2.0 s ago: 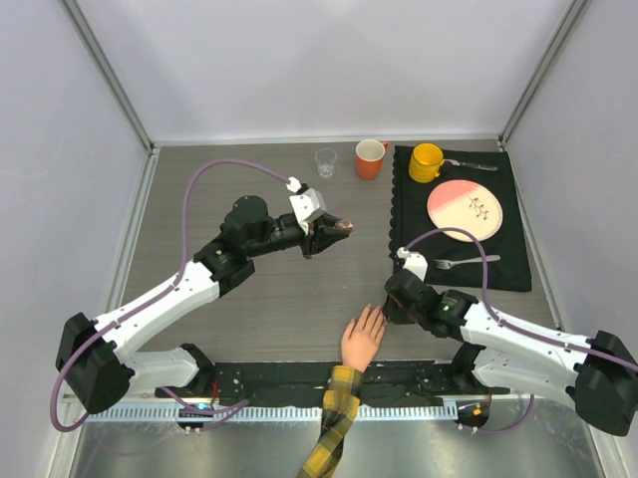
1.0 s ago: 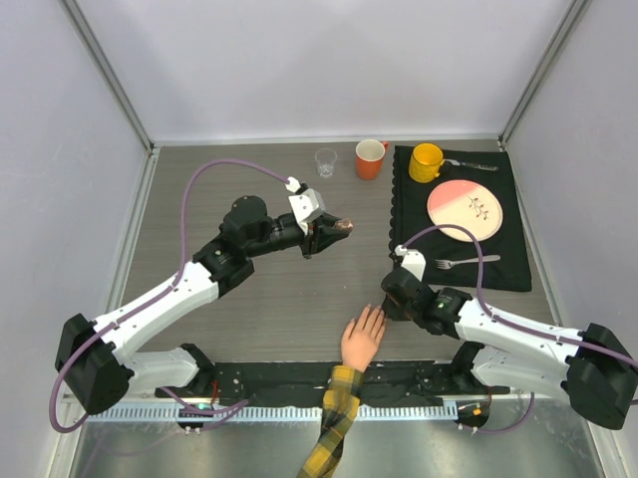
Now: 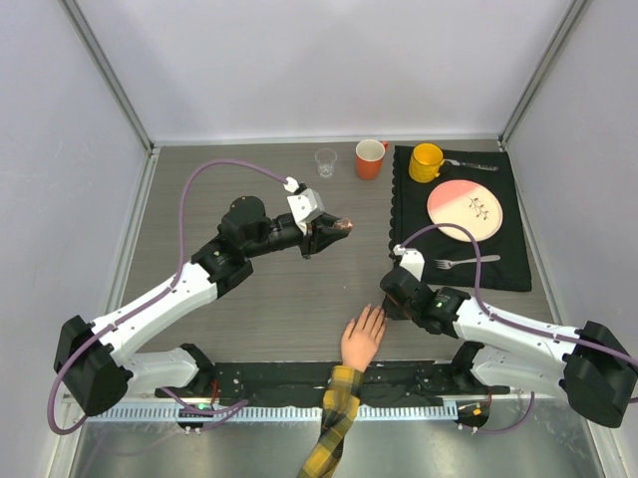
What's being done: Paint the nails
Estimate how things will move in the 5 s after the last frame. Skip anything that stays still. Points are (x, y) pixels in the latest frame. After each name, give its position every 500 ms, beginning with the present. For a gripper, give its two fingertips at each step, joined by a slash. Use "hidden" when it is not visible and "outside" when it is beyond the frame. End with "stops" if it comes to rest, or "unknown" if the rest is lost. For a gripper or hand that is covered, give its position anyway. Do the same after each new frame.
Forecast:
nail polish bottle: (344, 224) (344, 224) (345, 226) (345, 227) (345, 230) (349, 251) (343, 264) (343, 271) stops
white brush cap: (387, 312) (387, 312) (388, 314) (389, 315) (390, 312) (392, 281) (389, 256) (365, 252) (354, 255) (349, 259) (349, 258)
robot's left gripper: (345, 224)/(348, 232) (345, 224)/(348, 232) (345, 225)/(349, 233) (345, 227)/(348, 234) (346, 229)/(349, 236) (349, 250)/(351, 258) (344, 267)/(345, 275) stops
robot's right gripper: (386, 305)/(392, 305) (385, 305)/(390, 304) (385, 308)/(390, 308) (387, 310)/(392, 310) (390, 306)/(395, 306) (397, 268)/(402, 268) (393, 242)/(399, 240) (361, 241)/(366, 238) (350, 244)/(354, 241) stops

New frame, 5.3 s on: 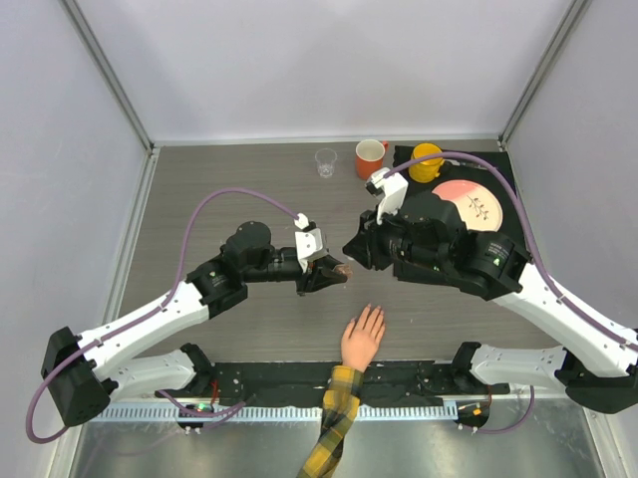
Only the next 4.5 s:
nail polish bottle: (343, 271) (343, 271) (341, 272) (337, 272) (334, 273) hidden (345, 286) (343, 301) (341, 308) hidden
white brush cap: (350, 258) (349, 262) hidden hidden hidden hidden (351, 279) hidden hidden hidden
robot's left gripper: (345, 270)/(347, 278) (345, 270)/(347, 278) (343, 271)/(345, 279) (342, 269)/(344, 277) (337, 273)/(339, 280) (341, 269)/(344, 277) (348, 289)/(348, 297) (347, 306)/(344, 315) (345, 304)/(343, 312) (318, 265)/(322, 272)
robot's right gripper: (346, 247)/(351, 244) (346, 252)/(351, 248) (341, 255)/(346, 251) (341, 254)/(346, 251) (334, 263)/(340, 260) (333, 266)/(355, 256) (342, 293)/(361, 268) (340, 307)/(346, 292) (338, 299)/(339, 295) (316, 260)/(321, 258)

